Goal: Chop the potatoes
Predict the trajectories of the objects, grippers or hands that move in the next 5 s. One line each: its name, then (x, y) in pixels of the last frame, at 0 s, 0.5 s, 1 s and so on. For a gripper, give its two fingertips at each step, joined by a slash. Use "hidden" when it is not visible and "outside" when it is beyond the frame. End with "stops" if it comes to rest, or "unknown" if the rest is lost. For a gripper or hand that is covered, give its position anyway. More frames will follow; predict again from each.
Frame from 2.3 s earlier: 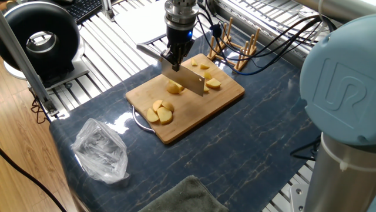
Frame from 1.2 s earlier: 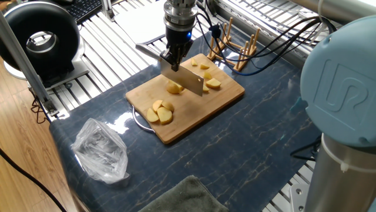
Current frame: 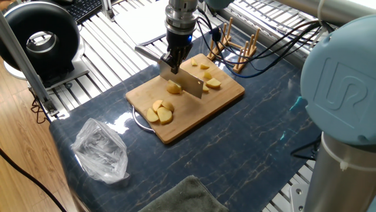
steel cleaver: (175, 74) (174, 69) (173, 65) (172, 63) (173, 62) (173, 62) (173, 63) (173, 64) (173, 65) (174, 66) (175, 68)
gripper: (174, 71)/(174, 71) (175, 68)/(175, 68) (173, 64)/(173, 64) (172, 63)/(172, 62) (173, 62)/(173, 62) (173, 62)/(173, 62) (173, 63)/(173, 62) (173, 64)/(173, 64) (174, 65)/(174, 65) (176, 66)/(176, 66) (178, 69)/(178, 68)

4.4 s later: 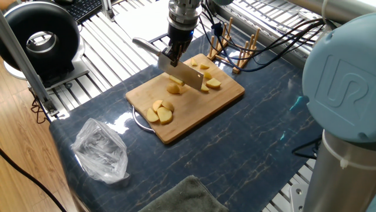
steel cleaver: (173, 65) (175, 67) (176, 69) (178, 71) (179, 70) (178, 65) (177, 63) (175, 63) stops

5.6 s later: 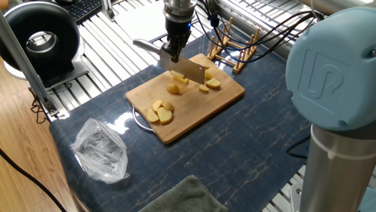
gripper: (174, 61)/(174, 61) (175, 61)/(175, 61) (175, 62)/(175, 62) (175, 63)/(175, 63) (174, 63)/(175, 63) (176, 63)/(176, 63) (176, 63)/(176, 63) (177, 64)/(177, 64) (179, 65)/(179, 65) (181, 66)/(181, 66) (183, 66)/(183, 66)

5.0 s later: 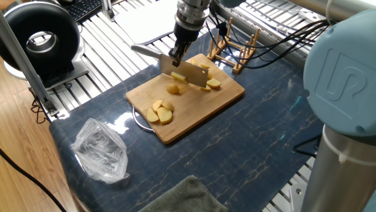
steel cleaver: (176, 67) (178, 67) (182, 68) (181, 67) (192, 69) (202, 71) (205, 72) (202, 70) (192, 64) (171, 55) (157, 49)
thin potato strip: (179, 77) (181, 77) (185, 77) (185, 76) (196, 78) (207, 79) (211, 80) (208, 79) (196, 72) (175, 64) (162, 59)
gripper: (184, 66)/(184, 66) (186, 67)/(186, 67) (184, 67)/(184, 66) (180, 65)/(180, 65) (190, 68)/(190, 68) (201, 70)/(201, 70) (207, 71)/(207, 71) (209, 72)/(209, 72) (193, 64)/(193, 64) (167, 52)/(167, 52) (156, 49)/(157, 48)

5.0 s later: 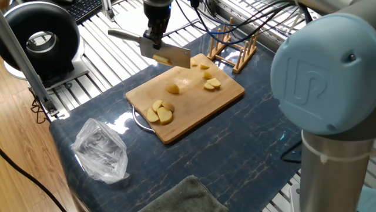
steel cleaver: (157, 49) (161, 55) (167, 62) (167, 65) (170, 68) (171, 69) (173, 67) (172, 65) stops
thin potato strip: (162, 59) (165, 65) (170, 71) (170, 75) (174, 78) (174, 78) (177, 75) (175, 74) stops
gripper: (156, 49)/(157, 48) (159, 54)/(159, 54) (166, 61)/(167, 61) (167, 65)/(167, 65) (171, 68)/(171, 68) (172, 69)/(172, 68) (173, 66)/(173, 65) (171, 64)/(171, 64) (170, 65)/(170, 65) (172, 61)/(172, 61) (172, 61)/(173, 61)

